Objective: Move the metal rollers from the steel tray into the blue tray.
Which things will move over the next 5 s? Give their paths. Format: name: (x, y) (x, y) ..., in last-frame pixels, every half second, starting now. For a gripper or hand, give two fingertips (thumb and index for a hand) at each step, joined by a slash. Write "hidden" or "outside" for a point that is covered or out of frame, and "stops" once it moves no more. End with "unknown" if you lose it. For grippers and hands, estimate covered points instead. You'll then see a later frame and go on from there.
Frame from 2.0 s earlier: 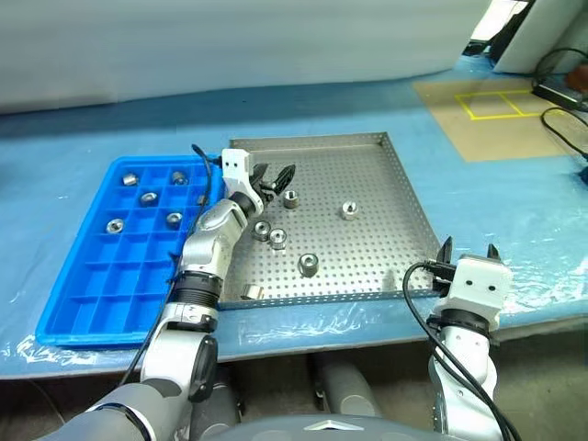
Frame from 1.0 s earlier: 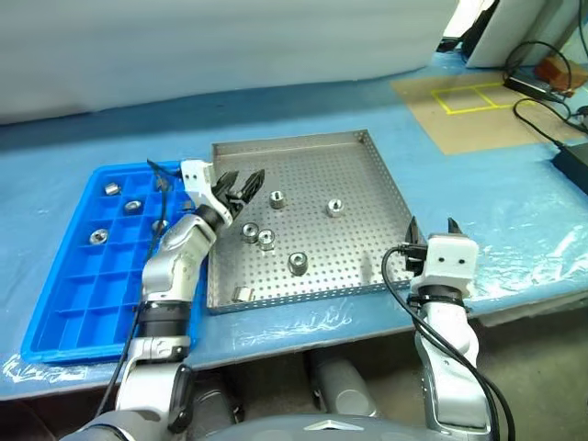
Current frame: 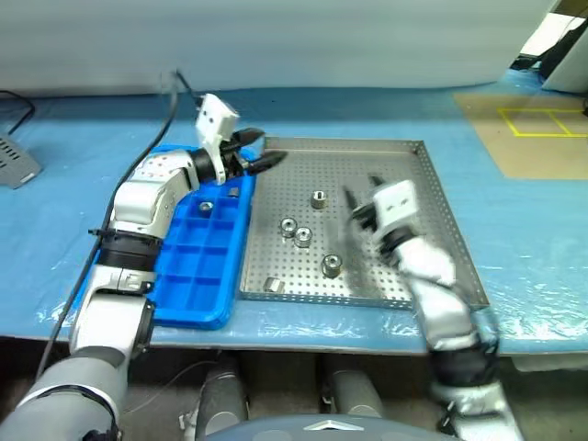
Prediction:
metal roller: (288, 227) (292, 228) (293, 228) (288, 230) (288, 239) (293, 231) (298, 228) (302, 224) (297, 242) stops
metal roller: (303, 237) (307, 238) (308, 238) (304, 238) (306, 240) (313, 230) (318, 226) (323, 221) (318, 241) stops
metal roller: (332, 266) (336, 267) (337, 268) (334, 267) (335, 267) (336, 268) (336, 269) (335, 270) (334, 273) (323, 274) (327, 277)
left gripper: (264, 132)/(287, 153) (266, 197)/(278, 220) (277, 226)/(280, 248) (290, 227)/(285, 251) (292, 231)/(288, 251) (301, 223)/(291, 243) (307, 222)/(296, 241) (311, 218)/(301, 238) (306, 234)/(300, 256) stops
right gripper: (345, 187)/(372, 175) (338, 200)/(360, 185) (334, 210)/(354, 194) (336, 219)/(356, 204) (323, 207)/(345, 190) (321, 214)/(339, 196) (316, 232)/(334, 208) (312, 249)/(334, 219) (326, 243)/(339, 215) (324, 245)/(337, 219) (323, 243)/(333, 216)

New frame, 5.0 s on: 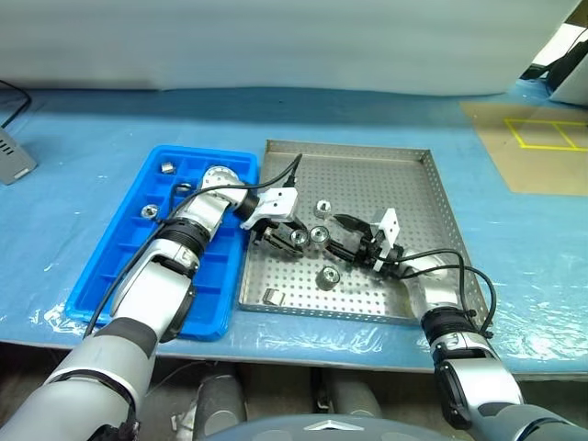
metal roller: (319, 237) (318, 235) (318, 234) (317, 232) (319, 230) (320, 228) (335, 220) (360, 206) (374, 233) (387, 250) (358, 238)
left gripper: (308, 232)/(302, 255) (308, 232)/(303, 255) (308, 232)/(304, 255) (309, 232)/(303, 254) (309, 231)/(302, 252) (309, 231)/(302, 251) (311, 230)/(305, 249) stops
right gripper: (323, 243)/(333, 216) (324, 240)/(335, 211) (325, 238)/(337, 207) (316, 233)/(331, 201) (311, 242)/(324, 210) (311, 238)/(321, 217) (327, 227)/(337, 211) (353, 212)/(365, 198) (367, 240)/(380, 225) (379, 256)/(391, 241) (352, 244)/(363, 229)

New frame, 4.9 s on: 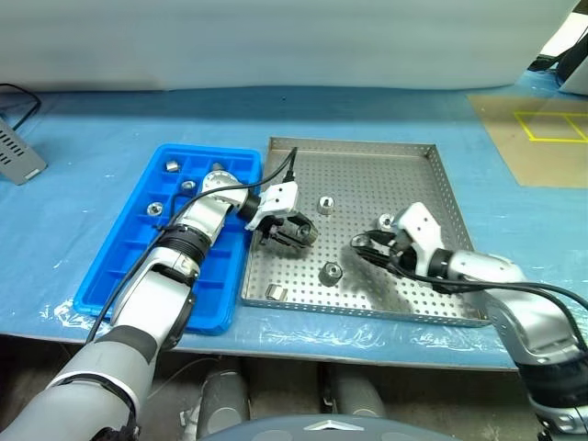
metal roller: (305, 232) (301, 234) (300, 234) (298, 234) (296, 234) (280, 214) (268, 205) (222, 199) (160, 209) (145, 220) (148, 229)
metal roller: (361, 243) (346, 219) (341, 216) (336, 213) (330, 212) (327, 211) (331, 212) (335, 215) hidden hidden hidden
metal roller: (331, 274) (329, 273) (329, 273) (329, 272) (328, 272) (327, 271) (329, 273) (335, 274) (343, 276) stops
metal roller: (386, 223) hidden hidden hidden hidden (411, 216) hidden hidden hidden hidden hidden
left gripper: (314, 228)/(307, 245) (311, 231)/(303, 248) (310, 229)/(302, 248) (308, 228)/(301, 247) (305, 228)/(299, 248) (287, 208)/(281, 227) (275, 198)/(269, 218) (224, 191)/(229, 210) (162, 201)/(172, 216) (158, 196)/(169, 215) (182, 179)/(195, 203)
right gripper: (355, 249)/(366, 233) (339, 224)/(350, 211) (326, 221)/(340, 204) (312, 219)/(329, 198) (306, 225)/(328, 204) (345, 223)/(368, 201) (337, 201)/(358, 177) (307, 196)/(323, 170) (280, 212)/(292, 180) (284, 213)/(295, 181) (297, 208)/(309, 177)

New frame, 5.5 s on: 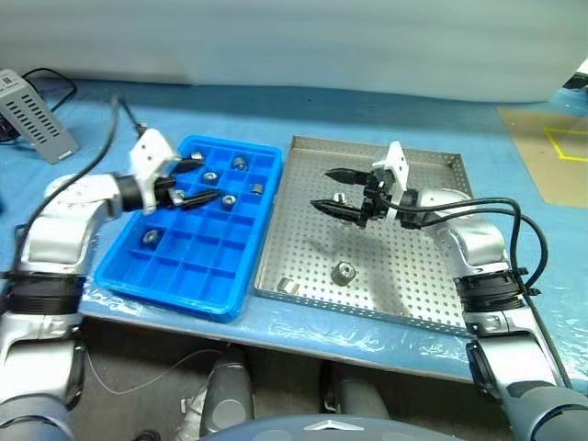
metal roller: (152, 239) (138, 247) (128, 254) (128, 255) hidden hidden hidden hidden hidden hidden (145, 243)
metal roller: (346, 216) (335, 212) (327, 210) (326, 211) (326, 211) (325, 211) (330, 212) (335, 212) (341, 212) stops
metal roller: (343, 273) (333, 270) (330, 268) (331, 259) (310, 240) (273, 212) (241, 209) (211, 213) (181, 218) (184, 220) (187, 220)
metal roller: hidden (421, 217) (412, 214) (411, 215) hidden hidden hidden hidden (432, 221) stops
left gripper: (205, 163)/(220, 192) (305, 224)/(306, 254) (330, 248)/(328, 277) (334, 250)/(332, 270) (311, 233)/(310, 251) (275, 204)/(275, 224) (242, 203)/(245, 221) (211, 208)/(217, 224) (179, 214)/(189, 227) (186, 200)/(200, 216) (210, 169)/(227, 190)
right gripper: (310, 202)/(323, 173) (351, 202)/(374, 177) (367, 216)/(394, 193) (369, 219)/(397, 197) (358, 225)/(383, 202) (339, 236)/(359, 211) (325, 237)/(344, 212) (312, 237)/(330, 212) (299, 236)/(316, 212) (305, 247)/(322, 224) (312, 250)/(331, 229)

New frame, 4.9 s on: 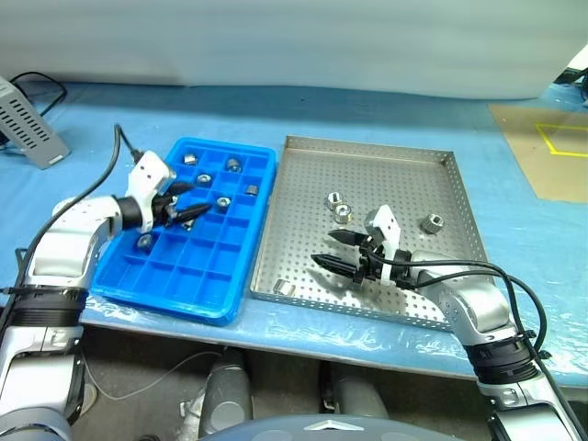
metal roller: (145, 243) (142, 244) (132, 251) (129, 253) (129, 255) hidden hidden hidden hidden hidden hidden
metal roller: (343, 213) (339, 212) (330, 211) (328, 211) stops
metal roller: (187, 221) (182, 221) (174, 227) (216, 199) (270, 163) hidden (276, 199) (273, 198) stops
metal roller: (432, 223) (428, 221) (415, 215) (413, 214) (413, 215) (415, 215) (415, 215) (412, 214) stops
left gripper: (193, 186)/(211, 206) (294, 175)/(308, 198) (320, 190)/(324, 203) (324, 197)/(324, 208) (326, 202)/(325, 214) (310, 184)/(313, 196) (280, 175)/(298, 187) (273, 185)/(289, 194) (274, 190)/(284, 200) (275, 192)/(274, 204) (277, 195)/(268, 209)
right gripper: (311, 256)/(327, 233) (325, 231)/(346, 213) (338, 234)/(363, 217) (341, 238)/(367, 221) (341, 240)/(367, 223) (335, 241)/(361, 224) (329, 240)/(355, 223) (333, 243)/(357, 227) (335, 243)/(360, 228) (332, 240)/(357, 224) (325, 239)/(351, 223)
human hand: outside outside (158, 228)/(173, 220) (207, 199)/(218, 191) (269, 164)/(274, 153) (229, 160)/(236, 157) (169, 144)/(175, 149) outside outside outside outside

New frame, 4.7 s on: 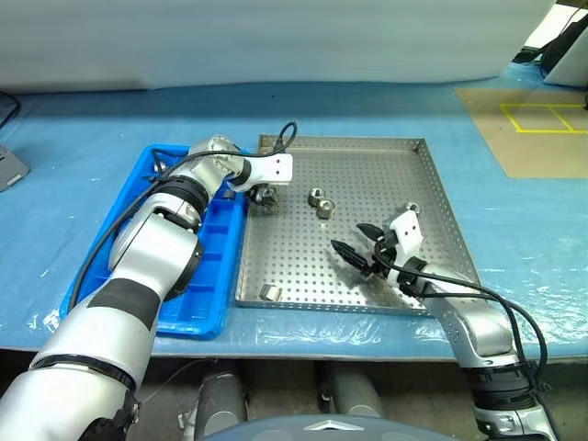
metal roller: hidden hidden hidden hidden hidden hidden hidden (149, 240) (145, 241) (131, 251) (133, 251)
metal roller: (325, 209) (326, 209) (325, 209) (327, 209) (333, 210) (354, 214) hidden hidden hidden (332, 211) (335, 211)
metal roller: (269, 196) (272, 198) (273, 198) (279, 187) (232, 187) (190, 199) (183, 216) (189, 219) (185, 220) (171, 227) (173, 227)
metal roller: (410, 211) (411, 212) (410, 213) (412, 212) (414, 213) hidden hidden hidden hidden (418, 216) (422, 218)
left gripper: (275, 192)/(266, 204) (278, 197)/(268, 213) (278, 195)/(272, 207) (282, 181)/(281, 196) (233, 177)/(233, 198) (188, 193)/(198, 208) (178, 209)/(190, 224) (183, 195)/(201, 220) (256, 165)/(273, 190) (313, 183)/(325, 200) (323, 197)/(328, 213)
right gripper: (331, 241)/(356, 225) (321, 238)/(347, 221) (324, 232)/(354, 217) (313, 230)/(340, 211) (307, 224)/(324, 194) (296, 231)/(307, 192) (246, 222)/(264, 186) (258, 217)/(277, 186) (272, 216)/(296, 189) (297, 214)/(330, 196) (319, 216)/(353, 200)

